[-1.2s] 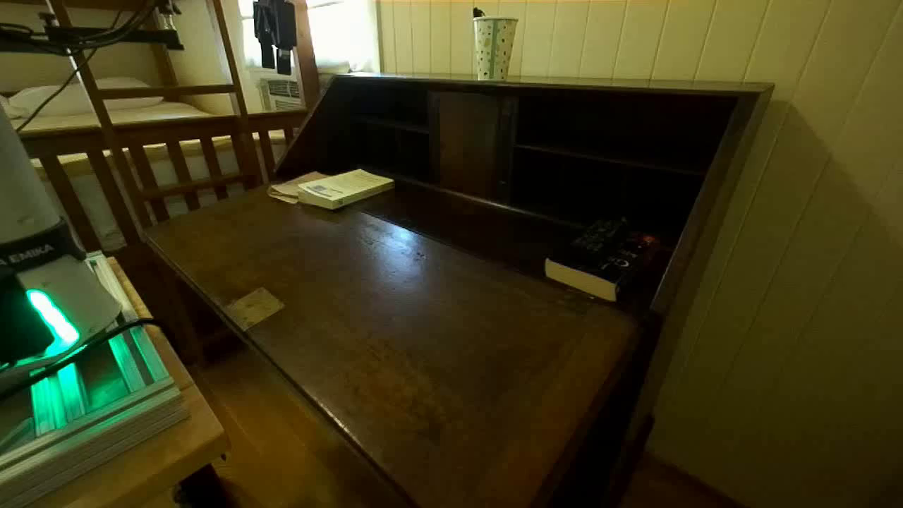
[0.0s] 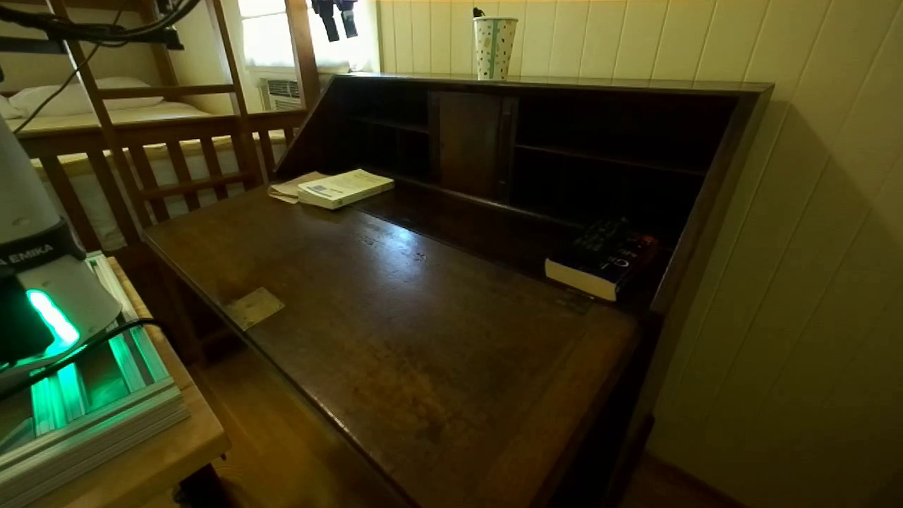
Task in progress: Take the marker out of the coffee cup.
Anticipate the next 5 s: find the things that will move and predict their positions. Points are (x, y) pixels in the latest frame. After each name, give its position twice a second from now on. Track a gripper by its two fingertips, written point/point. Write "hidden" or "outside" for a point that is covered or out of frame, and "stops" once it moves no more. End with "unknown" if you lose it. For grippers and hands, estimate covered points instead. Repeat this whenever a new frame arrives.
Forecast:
black marker: (490, 41) (490, 41) (490, 41) (490, 41) (490, 41) (490, 41) (490, 41) (491, 41) (493, 40) (493, 34) (488, 10)
black robot gripper: (334, 41)/(353, 37) (374, 29)/(393, 24) (414, 17)/(432, 10) (447, 7)/(466, 0) (453, 9)/(473, 1) (459, 10)/(479, 2) (467, 13)/(482, 9) (475, 16)/(482, 13) (479, 17)/(484, 14) (480, 17)/(485, 14) outside

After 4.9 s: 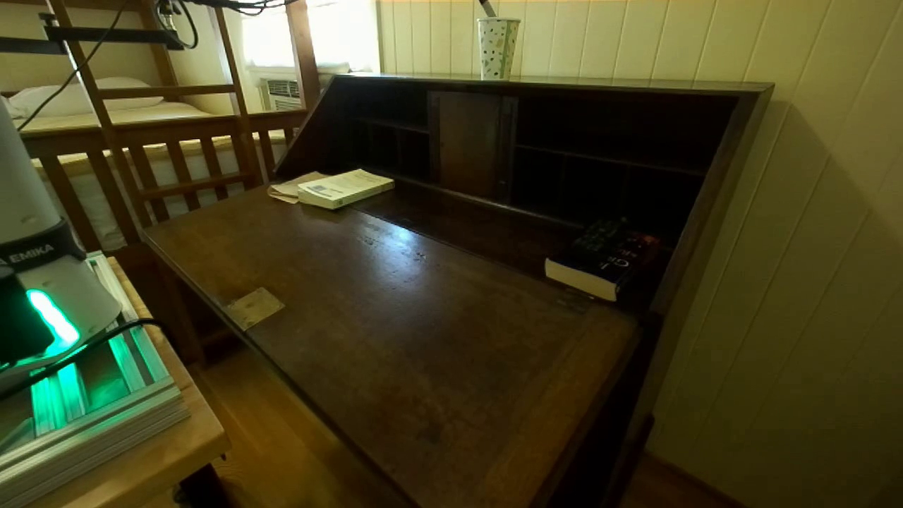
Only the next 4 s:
black marker: (488, 10) hidden (439, 8) (433, 30) (426, 56) (422, 68) stops
black robot gripper: outside outside outside outside (412, 54)/(419, 51) (408, 66)/(419, 63) (398, 58)/(419, 55) (385, 39)/(412, 35) (374, 18)/(401, 14)

